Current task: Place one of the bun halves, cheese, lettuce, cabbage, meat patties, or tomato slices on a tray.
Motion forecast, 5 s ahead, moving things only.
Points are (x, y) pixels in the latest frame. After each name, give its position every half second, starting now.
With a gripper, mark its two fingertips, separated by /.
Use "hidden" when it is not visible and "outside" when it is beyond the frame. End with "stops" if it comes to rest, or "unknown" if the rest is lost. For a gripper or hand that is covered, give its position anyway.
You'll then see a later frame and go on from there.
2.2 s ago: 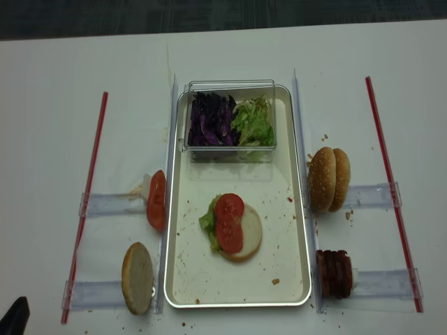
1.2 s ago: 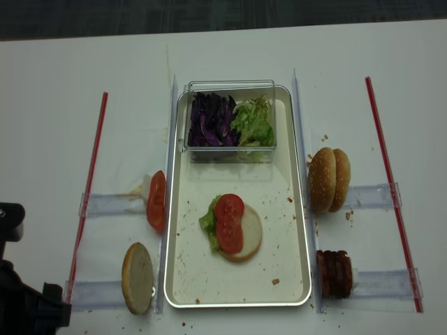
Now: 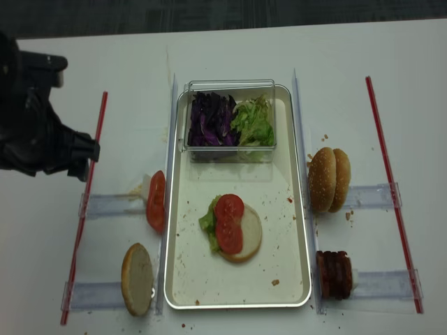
purple cabbage piece: (211, 126) (211, 126) (211, 126) (211, 126) (211, 126) (211, 126) (211, 127) (210, 130) (209, 130) (199, 99) (183, 125)
black robot gripper: (85, 181)/(34, 176) (101, 136)/(54, 129) (114, 112)/(71, 103) (163, 110)/(128, 100) (219, 115)/(195, 104) (220, 126)/(198, 117) (218, 134)/(203, 128) (214, 135)/(205, 132) (212, 135)/(206, 132) (202, 102)/(197, 99) (187, 130)/(180, 126)

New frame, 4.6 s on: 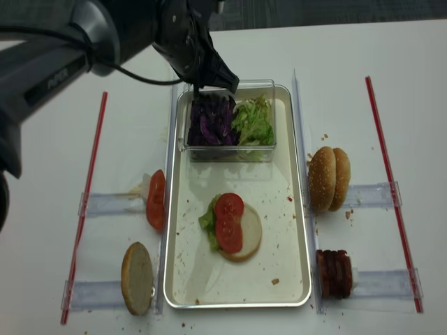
purple cabbage piece: (197, 91) (179, 133) (188, 142) (223, 195) (224, 218) (230, 219) (230, 220) stops
black robot gripper: (200, 93)/(194, 90) (184, 139)/(177, 135) (192, 149)/(185, 145) (226, 200)/(219, 195) (228, 223)/(220, 219) (232, 226)/(225, 222) (233, 226)/(226, 222) (236, 228)/(222, 219) (238, 231)/(217, 214) (238, 224)/(214, 206) (231, 189)/(205, 171)

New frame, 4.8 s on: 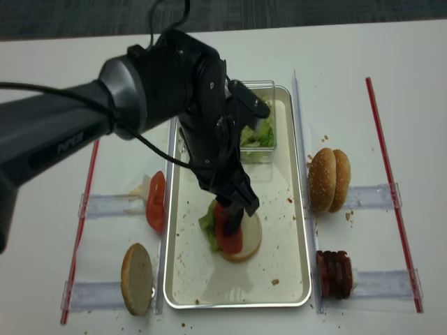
black robot gripper: (235, 215)/(212, 197) (222, 152)/(194, 132) (172, 107)/(142, 89) (68, 87)/(38, 85) (74, 118)/(43, 119) (67, 183)/(34, 189) (60, 247)/(25, 259) (47, 293)/(9, 305) (43, 298)/(4, 308) stops

